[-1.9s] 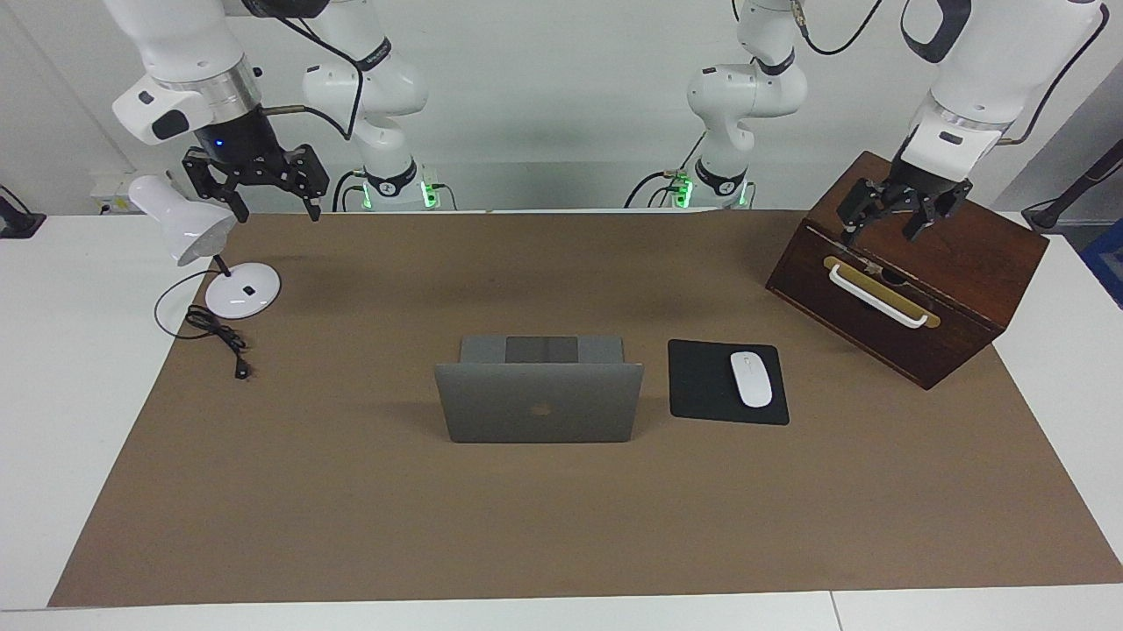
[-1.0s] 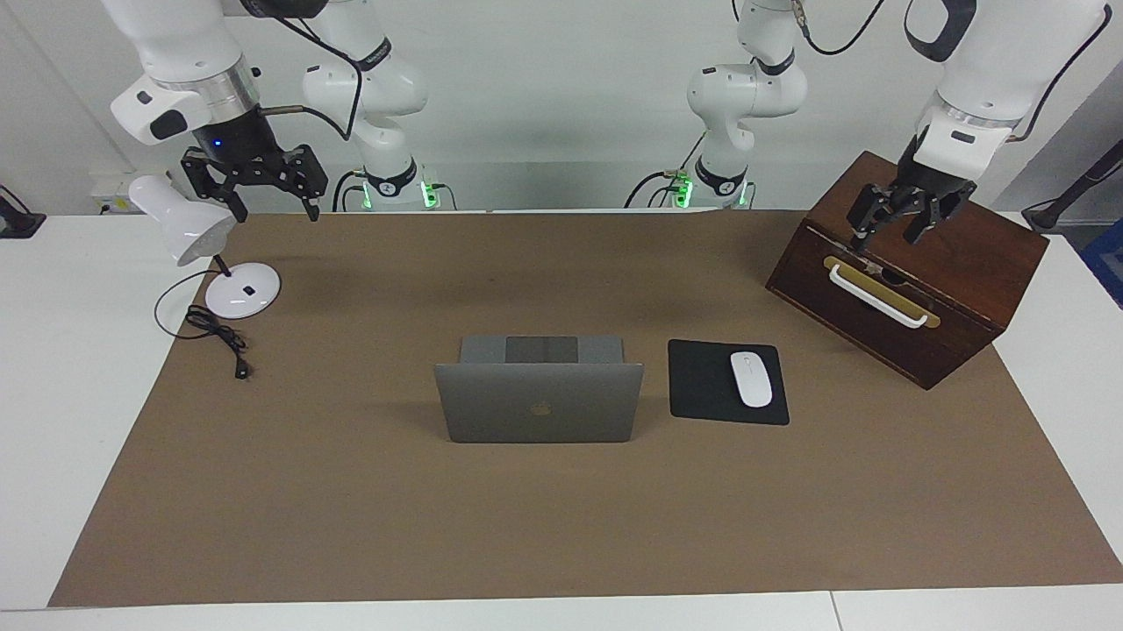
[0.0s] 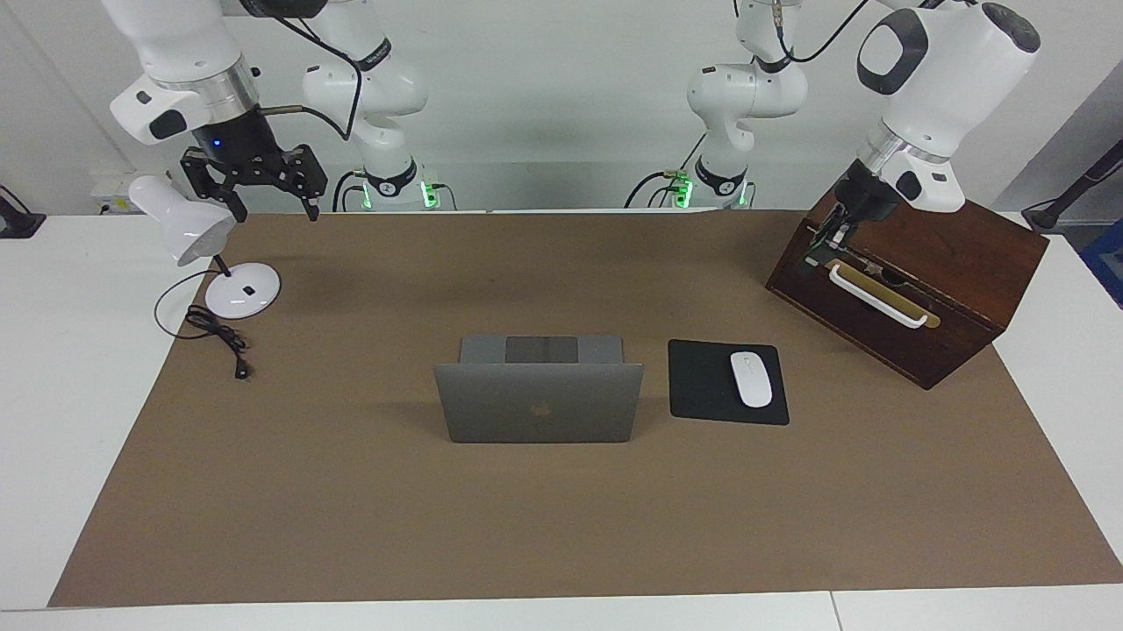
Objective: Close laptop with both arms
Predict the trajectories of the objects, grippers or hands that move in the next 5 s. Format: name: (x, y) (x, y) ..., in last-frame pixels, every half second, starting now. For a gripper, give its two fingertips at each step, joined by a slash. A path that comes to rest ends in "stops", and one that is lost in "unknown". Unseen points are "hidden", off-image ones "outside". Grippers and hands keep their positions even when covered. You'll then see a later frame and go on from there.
robot's left gripper: (805, 271)/(805, 271) (787, 289)/(787, 289) (729, 307)/(728, 306) (707, 317)/(706, 317) (667, 333)/(667, 332) (635, 343)/(635, 343) (621, 348)/(620, 348) (617, 353)/(616, 353) stops
robot's right gripper: (246, 218)/(312, 217) (246, 217)/(312, 216) (243, 239)/(295, 236) (267, 252)/(268, 252) (260, 275)/(261, 275) (285, 304)/(285, 304) (314, 352)/(315, 351) (362, 391)/(362, 390) (419, 431)/(420, 430) (472, 452)/(472, 452) (544, 459)/(544, 459)

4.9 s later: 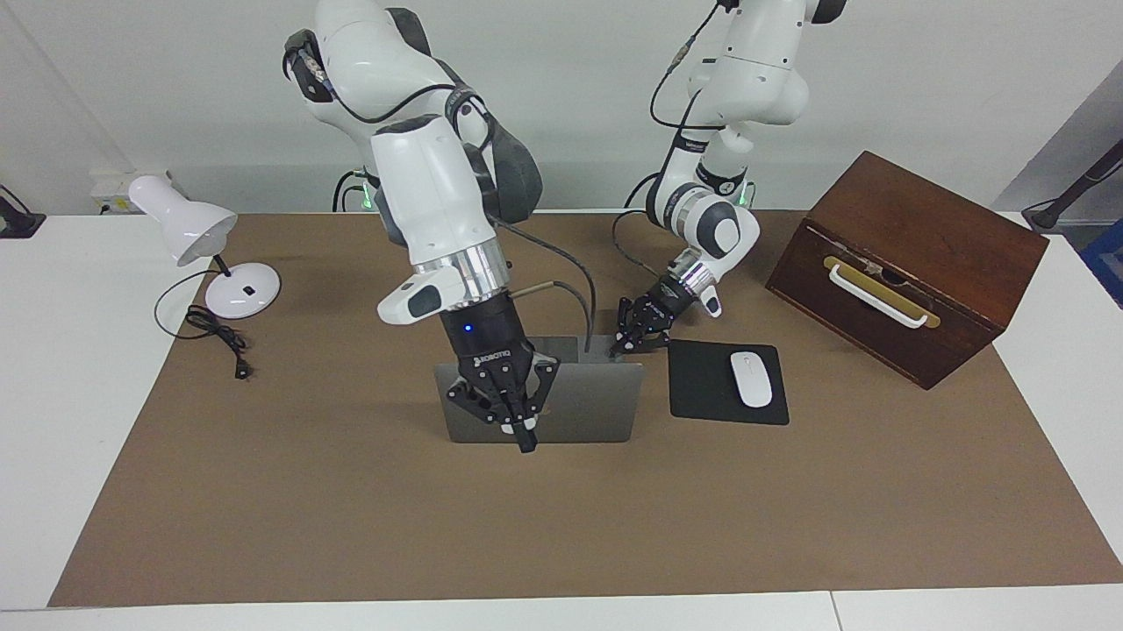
robot's right gripper: (540, 452)/(540, 452) (546, 479)/(547, 479) (556, 462)/(557, 462) (564, 456)/(564, 456) (563, 452)/(563, 452) (555, 436)/(555, 436) (558, 424)/(559, 424) (552, 414)/(553, 414) (556, 407)/(556, 407) (556, 399)/(557, 399) (553, 395)/(553, 395)

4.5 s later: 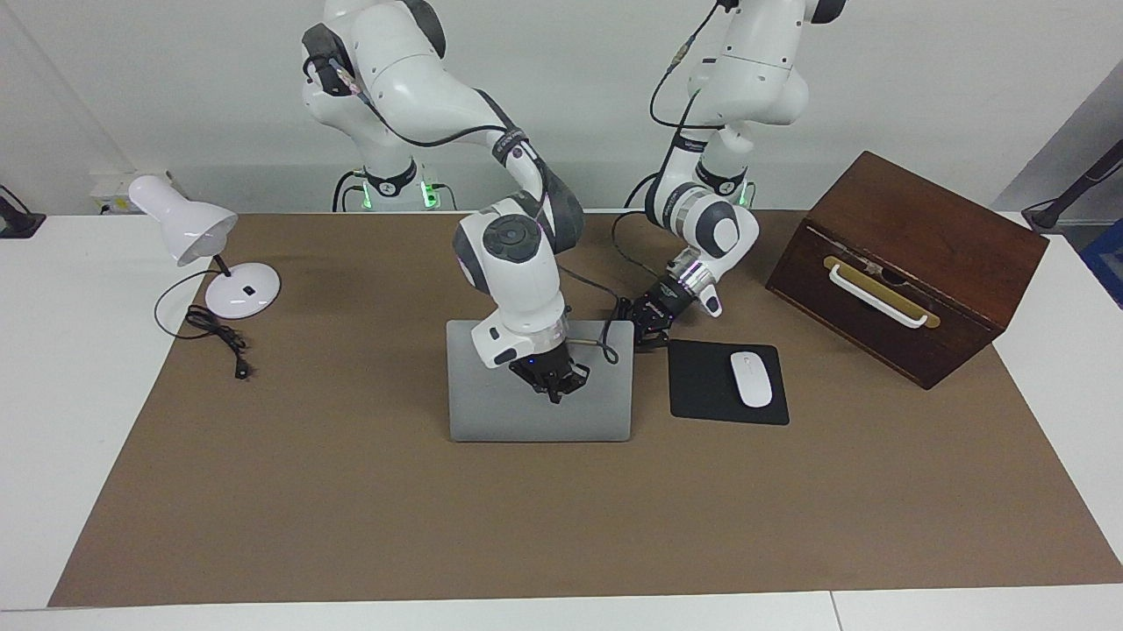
robot's right gripper: (556, 400)/(557, 400) (553, 395)/(553, 395) (553, 394)/(553, 394) (554, 395)/(555, 395) (554, 395)/(555, 395) (554, 396)/(555, 396) (553, 393)/(554, 393) (548, 382)/(548, 382) (513, 363)/(513, 363) (456, 345)/(456, 345) (398, 317)/(399, 317)

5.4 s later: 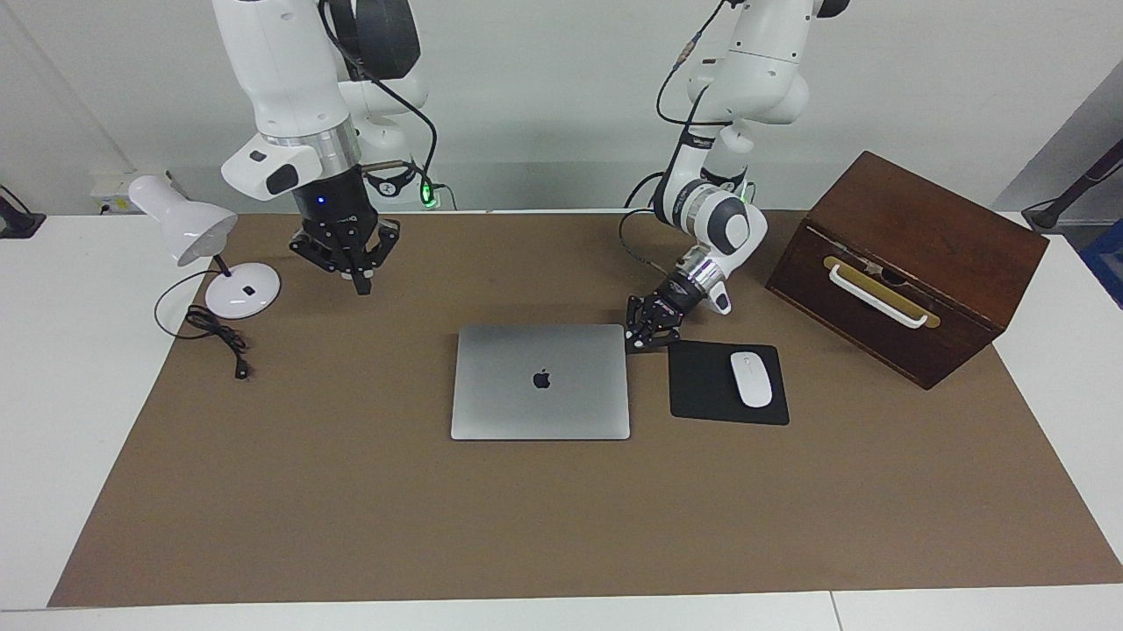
robot's left gripper: (625, 356)/(625, 356) (631, 343)/(631, 343) (640, 332)/(640, 332) (676, 322)/(676, 322) (747, 360)/(747, 360) (843, 393)/(843, 393) (905, 391)/(905, 390) (927, 335)/(927, 335) (888, 237)/(888, 236) (861, 221)/(881, 210) (860, 243)/(898, 226)
robot's right gripper: (365, 291)/(365, 291) (322, 256)/(323, 256) (291, 247)/(292, 247) (278, 244)/(299, 244) (251, 236)/(317, 236) stops

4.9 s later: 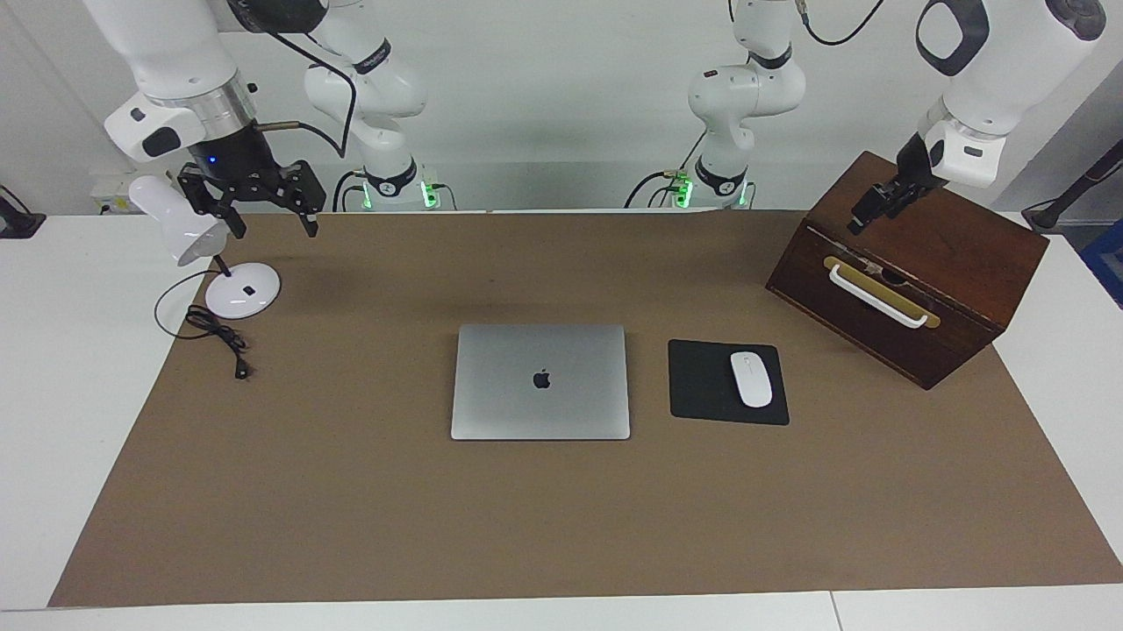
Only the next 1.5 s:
robot's left gripper: (858, 239)/(895, 221) (863, 257)/(903, 242) (867, 280)/(914, 268) (868, 269)/(921, 259)

